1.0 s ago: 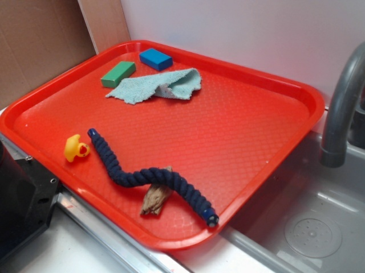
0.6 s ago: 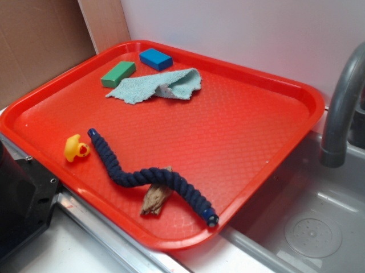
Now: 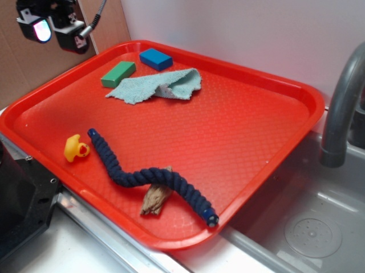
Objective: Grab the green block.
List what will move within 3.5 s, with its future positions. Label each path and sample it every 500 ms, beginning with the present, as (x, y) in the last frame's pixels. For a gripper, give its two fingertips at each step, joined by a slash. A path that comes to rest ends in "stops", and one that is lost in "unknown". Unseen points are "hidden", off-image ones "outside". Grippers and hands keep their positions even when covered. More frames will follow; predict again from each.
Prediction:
green block: (119, 74) (119, 74) (119, 75) (125, 70) (125, 72) (112, 88) stops
robot's right gripper: (50, 44)/(81, 52) (69, 49)/(100, 56) (90, 69)/(124, 67) (103, 72)/(134, 70) (121, 77)/(136, 78) (105, 74)/(121, 76) (92, 74)/(126, 77) (101, 92)/(135, 96)

